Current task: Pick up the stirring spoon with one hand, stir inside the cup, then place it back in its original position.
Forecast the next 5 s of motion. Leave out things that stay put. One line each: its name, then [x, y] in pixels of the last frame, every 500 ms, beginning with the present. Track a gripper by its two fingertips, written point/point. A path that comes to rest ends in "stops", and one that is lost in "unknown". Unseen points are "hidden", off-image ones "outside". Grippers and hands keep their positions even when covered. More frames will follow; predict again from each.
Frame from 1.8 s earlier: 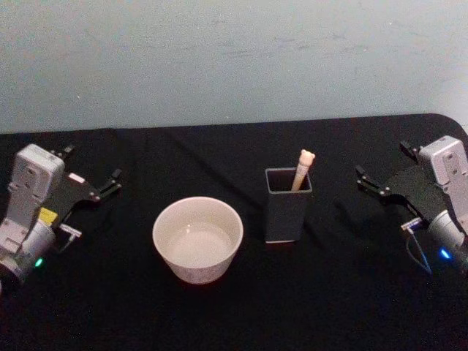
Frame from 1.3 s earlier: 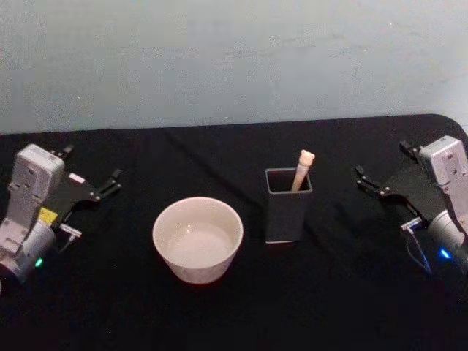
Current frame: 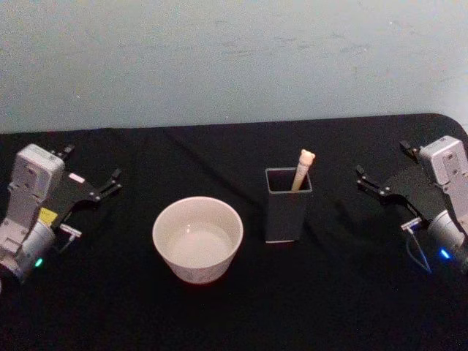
metal spoon with beige handle: [294, 192] [294, 192] [294, 192] [294, 192] [294, 192] [294, 192] [294, 192] [294, 192] [294, 192] [294, 193] [295, 174]
robot's right gripper: [362, 170]/[404, 146] [362, 170]/[404, 146] [353, 167]/[395, 143] [330, 172]/[364, 150] [305, 175]/[334, 152] [289, 171]/[316, 148] [285, 174]/[312, 150] [285, 173]/[312, 150] [290, 168]/[306, 154] [296, 164]/[303, 158] [293, 158]/[299, 152]

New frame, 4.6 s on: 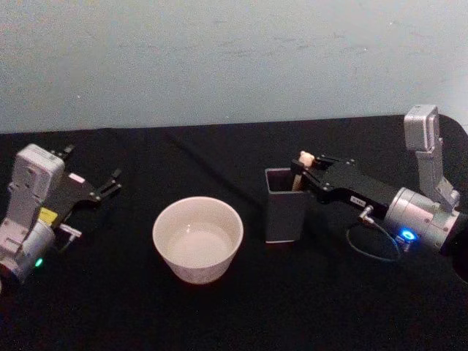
metal spoon with beige handle: [294, 193] [295, 169] [296, 146] [289, 127] [250, 146] [219, 180] [204, 198] [196, 206] [199, 213] [204, 220] [209, 227]
robot's right gripper: [296, 164]/[303, 158] [292, 154]/[299, 147] [301, 119]/[308, 112] [302, 94]/[310, 86] [258, 110]/[265, 102] [217, 153]/[223, 144] [197, 177]/[202, 167] [188, 185]/[193, 175] [190, 187]/[194, 177] [206, 188]/[211, 178] [203, 205]/[208, 194]

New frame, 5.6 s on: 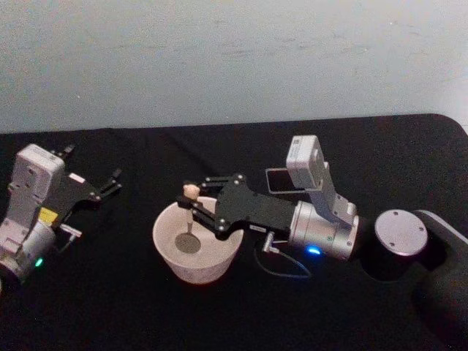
metal spoon with beige handle: [189, 219] [200, 205] [205, 219] [195, 223] [190, 208] [209, 206] [214, 218] [201, 225] [189, 214] [199, 207] [212, 217]
robot's right gripper: [182, 198]/[187, 188] [192, 183]/[197, 173] [207, 192]/[212, 182] [187, 208]/[191, 198] [182, 184]/[187, 174] [204, 180]/[209, 171] [212, 195]/[217, 185] [191, 206]/[196, 195] [178, 195]/[183, 185] [192, 182]/[197, 172] [208, 191]/[213, 181]

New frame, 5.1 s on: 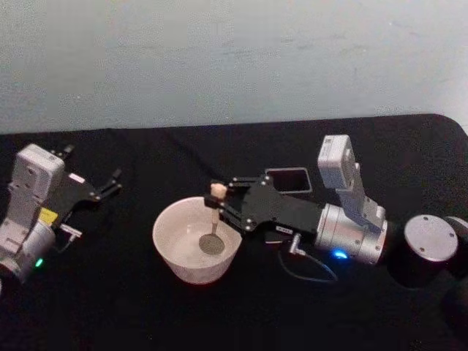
metal spoon with beige handle: [215, 220] [197, 230] [188, 213] [201, 208] [205, 186] [231, 147] [265, 144] [298, 141] [293, 167] [285, 188] [282, 195]
robot's right gripper: [209, 196]/[214, 186] [190, 210]/[195, 200] [180, 192]/[185, 182] [195, 185]/[200, 175] [202, 161]/[208, 152] [232, 119]/[239, 109] [275, 109]/[282, 99] [300, 114]/[307, 105] [292, 140]/[299, 132] [283, 161]/[289, 153] [279, 168]/[285, 161]

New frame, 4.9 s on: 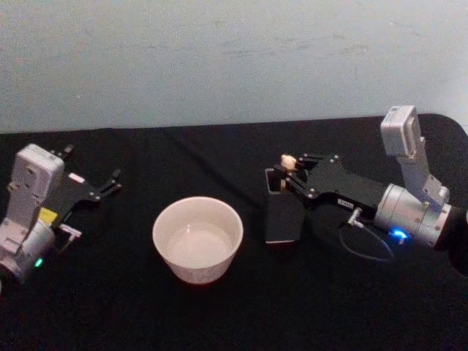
metal spoon with beige handle: [282, 195] [282, 195] [283, 193] [286, 192] [292, 193] stops
robot's right gripper: [279, 168]/[285, 160] [279, 169]/[285, 161] [273, 173]/[288, 155] [268, 181]/[294, 148] [278, 149]/[310, 117] [322, 115]/[363, 96] [323, 149]/[362, 133] stops

